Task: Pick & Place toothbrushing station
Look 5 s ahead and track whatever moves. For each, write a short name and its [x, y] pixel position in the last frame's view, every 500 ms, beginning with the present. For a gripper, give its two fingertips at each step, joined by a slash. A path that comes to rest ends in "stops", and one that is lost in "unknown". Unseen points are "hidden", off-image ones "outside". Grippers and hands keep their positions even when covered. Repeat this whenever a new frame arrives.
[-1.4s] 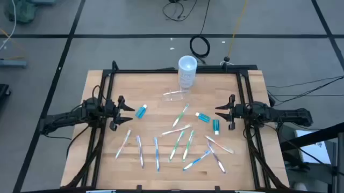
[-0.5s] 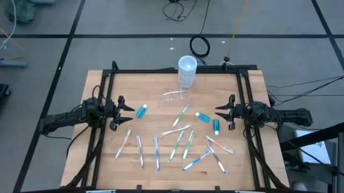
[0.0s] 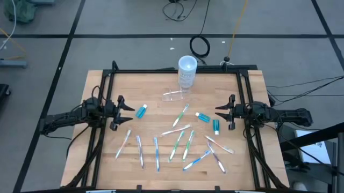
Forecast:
robot's left gripper: [135, 111]/[133, 119] [135, 109]/[133, 118] [133, 108]/[131, 116] [133, 103]/[131, 110] [137, 105]/[135, 112] [148, 112]/[149, 119] [135, 126]/[139, 130] [126, 128]/[132, 131] [124, 129]/[130, 133] [122, 130]/[127, 135] [119, 134]/[124, 139]
robot's right gripper: [214, 115]/[214, 111] [215, 113]/[215, 109] [219, 102]/[220, 98] [222, 95]/[224, 91] [212, 96]/[214, 92] [208, 94]/[210, 90] [207, 94]/[209, 91] stops

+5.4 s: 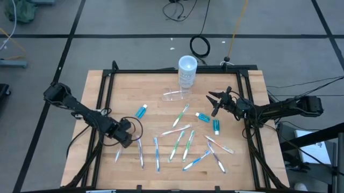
orange and white toothbrush: [121, 147] [130, 129] [139, 111] [148, 93] [163, 86] [167, 86] stops
robot's left gripper: [118, 136]/[122, 139] [125, 136]/[126, 137] [141, 124]/[142, 125] [155, 84]/[156, 84] [169, 75]/[170, 76] [169, 81]/[170, 82] [168, 80]/[171, 82] [160, 85]/[164, 90] [143, 100]/[147, 105] [142, 104]/[146, 108] [145, 106]/[146, 108]

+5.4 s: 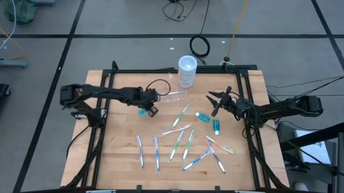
small blue mouthwash bottle: [144, 109] [166, 93] [172, 88] [173, 89] [173, 90] hidden hidden [175, 93] stops
robot's left gripper: [150, 103]/[152, 105] [177, 87]/[179, 90] [176, 82]/[179, 84] [175, 83]/[178, 85] [173, 83]/[176, 85] [172, 82]/[177, 85] [173, 82]/[178, 86] [157, 93]/[160, 98] [155, 93]/[159, 98] stops
robot's right gripper: [206, 95]/[208, 92] [206, 94]/[208, 91] [207, 93]/[209, 90] [207, 93]/[209, 90] [207, 93]/[209, 90] [207, 93]/[209, 90] [207, 93]/[209, 90] [207, 95]/[209, 92] [204, 103]/[205, 100] [206, 136]/[205, 133] [222, 151]/[222, 146]

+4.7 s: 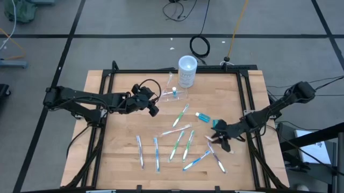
orange and white toothbrush: [219, 145] [222, 142] [222, 142] [222, 141] [219, 144] [208, 137] [197, 113] [190, 86] [187, 85] [182, 90] [183, 90]
robot's right gripper: [213, 144]/[212, 139] [224, 149]/[224, 145] [220, 149]/[219, 145] [227, 146]/[227, 142] [224, 146]/[224, 144] [216, 141]/[216, 140] [197, 111]/[197, 111] [192, 85]/[192, 85] [189, 86]/[189, 86] [186, 89]/[186, 89] [186, 88]/[185, 87]

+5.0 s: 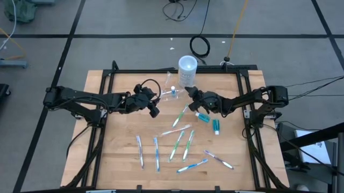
purple and white toothbrush: [140, 152] [140, 152] [140, 152] [140, 152] [140, 152] [140, 152] [140, 148] [145, 126] [149, 104] [155, 86] [162, 88]
robot's left gripper: [157, 94]/[160, 99] [157, 96]/[160, 100] [157, 116]/[159, 121] [135, 134]/[139, 136] [136, 140]/[140, 142] [135, 143]/[140, 145] [136, 143]/[139, 144] [143, 139]/[144, 139] [153, 94]/[153, 94] [157, 80]/[157, 80] [162, 82]/[162, 83]
robot's right gripper: [186, 88]/[185, 87] [181, 93]/[183, 90] [181, 98]/[182, 96] stops

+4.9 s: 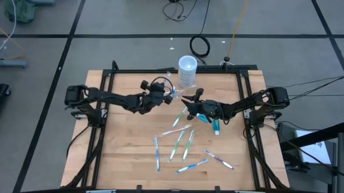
robot's left gripper: [163, 83]/[163, 83] [162, 86]/[163, 86] [161, 85]/[161, 86] [162, 87]/[163, 87] [162, 87]/[162, 87] [160, 84]/[163, 88] [148, 88]/[152, 92] [131, 87]/[135, 90] stops
robot's right gripper: [182, 99]/[182, 96] [182, 99]/[182, 96] [182, 99]/[182, 96] [182, 99]/[182, 96] [182, 99]/[182, 96] [182, 99]/[182, 96] [182, 99]/[183, 96] [180, 101]/[181, 98] [177, 108]/[178, 105] [180, 110]/[181, 106] [192, 110]/[194, 104]

